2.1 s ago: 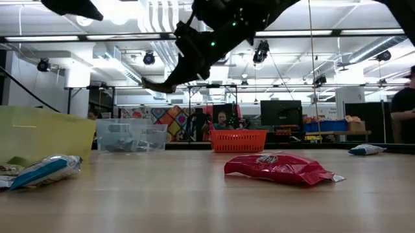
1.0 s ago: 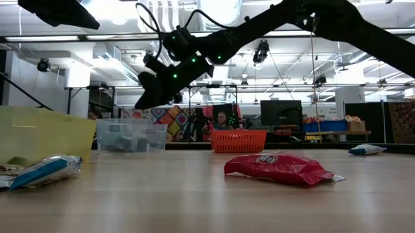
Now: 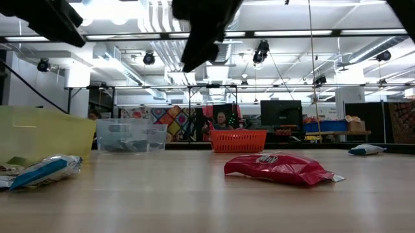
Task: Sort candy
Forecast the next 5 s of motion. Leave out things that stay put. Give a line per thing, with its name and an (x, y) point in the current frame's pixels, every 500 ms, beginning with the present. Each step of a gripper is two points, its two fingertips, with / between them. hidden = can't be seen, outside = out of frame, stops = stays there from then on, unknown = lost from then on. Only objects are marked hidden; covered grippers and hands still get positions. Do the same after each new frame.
blue and white candy packet: (47, 172) (47, 172) (47, 172) (47, 172) (60, 172) (95, 111) (63, 78) hidden hidden hidden hidden
red KitKat packet: (279, 168) (279, 168) (279, 168) (279, 168) (279, 168) (279, 168) (279, 168) (279, 168) (279, 168) (279, 168) (271, 154)
robot's left gripper: (83, 43)/(73, 35) (70, 50)/(34, 40) (86, 111)/(45, 116) (83, 154)/(34, 159) (74, 163)/(54, 165) (95, 112)/(95, 112) (75, 73)/(75, 73) (54, 106)/(53, 106) (67, 80)/(63, 75) (89, 27)/(80, 19) (94, 25)/(84, 20)
robot's right gripper: (183, 66)/(184, 73) (229, 13)/(224, 34) outside/(241, 18) outside/(243, 21) outside/(246, 24) outside/(257, 17) (266, 12)/(254, 35) (260, 16)/(251, 39) (258, 26)/(265, 53) (271, 103)/(289, 121) (254, 158)/(273, 161)

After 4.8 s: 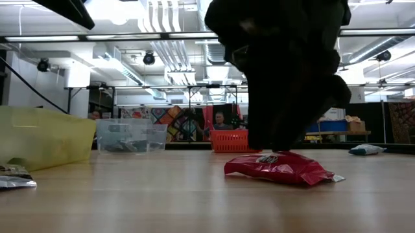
red KitKat packet: (279, 168) (260, 132) (241, 97) (228, 73) (233, 100) (233, 123) (235, 134) stops
dark candy bar with silver ends: (295, 172) (290, 172) (285, 172) (281, 172) stops
robot's left gripper: (90, 27)/(80, 21) (107, 21)/(101, 17) (112, 31)/(107, 30) (102, 45)/(96, 44) (94, 50)/(88, 50) (94, 51)/(89, 50) (94, 52)/(90, 51) (95, 51)/(90, 51) (100, 45)/(94, 46) (70, 8)/(58, 7) outside
robot's right gripper: (261, 141)/(280, 149) (249, 161)/(261, 163) (249, 130)/(249, 130) (212, 65)/(212, 65) (231, 99)/(231, 99) (228, 122)/(228, 122) (225, 120)/(229, 120) (228, 85)/(234, 91) (258, 78)/(261, 87) (289, 130)/(284, 130) (280, 157)/(278, 157)

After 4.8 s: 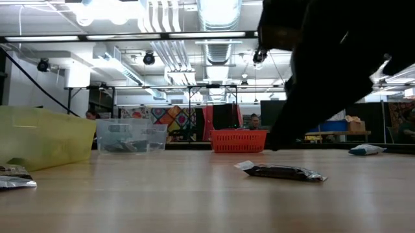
dark candy bar with silver ends: (281, 172) (276, 170) (245, 161) (214, 164) (208, 165) (208, 164) (204, 160) (196, 140) (166, 57) (147, 9) (147, 12)
robot's left gripper: outside outside outside (101, 5)/outside (112, 30)/(111, 24) (118, 35)/(118, 31) (120, 36)/(120, 31) (125, 49)/(122, 44) (133, 47)/(131, 41) (143, 28)/(139, 18) (144, 23)/(142, 18)
robot's right gripper: (277, 143)/(276, 144) (276, 177)/(276, 173) (246, 164)/(246, 164) (179, 76)/(179, 76) (199, 100)/(199, 100) (218, 153)/(219, 151) (209, 190)/(216, 183) (208, 179)/(208, 179) (187, 52)/(188, 52) (150, 25)/(151, 25) (143, 33)/(143, 33)

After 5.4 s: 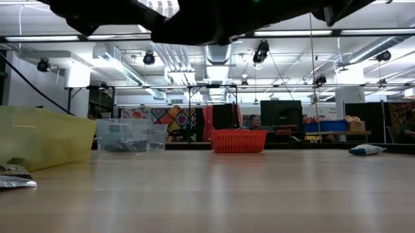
blue and white candy packet: (366, 150) (366, 150) (366, 150) (366, 150) (366, 150) (367, 150) (370, 148) (372, 147) (339, 143) (280, 100) (214, 47)
robot's left gripper: (143, 20)/(143, 20) (137, 72)/(137, 72) (131, 116)/(133, 115) (136, 98)/(138, 97) (137, 54)/(137, 50) (122, 35)/(119, 29) (126, 39)/(123, 33) (127, 42)/(125, 36) (132, 59)/(130, 54) (147, 50)/(144, 44) (165, 11)/outside
robot's right gripper: (155, 38)/(162, 38) (179, 39)/(191, 42) (179, 45)/(191, 47) (200, 72)/(212, 74) (299, 121)/(311, 117) (347, 144)/(357, 136) (357, 151)/(366, 143) (359, 155)/(361, 153) (343, 147)/(343, 147) (242, 85)/(242, 85) outside

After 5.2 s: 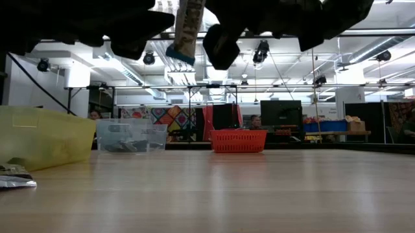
blue and white candy packet: (188, 26) (175, 16) (136, 40) (80, 87) hidden hidden hidden hidden hidden hidden hidden
brown and silver candy packet: (9, 177) (9, 177) (9, 177) (9, 177) (9, 177) (9, 177) (9, 177) (9, 177) (7, 177) (28, 121) (90, 46)
robot's left gripper: (171, 17)/(154, 1) (189, 15)/outside (168, 10)/(165, 7) (64, 91)/(63, 90) (46, 113)/(46, 114) (74, 65)/(56, 59) (50, 116)/outside (31, 148)/outside (29, 187)/outside (11, 145)/(8, 145) outside
robot's right gripper: outside outside outside (173, 1)/(173, 16) outside/(174, 19) (193, 48)/(195, 63) (244, 45)/(240, 63) (259, 38)/(253, 57) (259, 39)/(252, 57) (260, 38)/(253, 57) (267, 33)/(258, 53)

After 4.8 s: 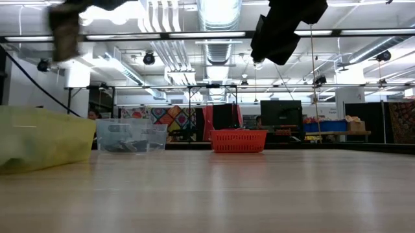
brown and silver candy packet: (65, 36) (128, 61) (138, 94) (136, 130) (135, 144) stops
robot's left gripper: (76, 12)/(76, 12) (155, 38)/(155, 38) (147, 101)/(147, 101) (150, 98)/(150, 99) (145, 66)/(144, 63) (97, 12)/(94, 10) (89, 31)/(86, 29) (95, 47)/(92, 45) stops
robot's right gripper: (264, 35)/(256, 54) (264, 34)/(255, 53) (254, 36)/(247, 53) (246, 27)/(239, 45) (236, 27)/(228, 42) (252, 37)/(246, 48) (297, 38)/(290, 46) (335, 37)/(325, 45) (335, 49)/(326, 54) (336, 61)/(327, 67) (336, 61)/(327, 67)

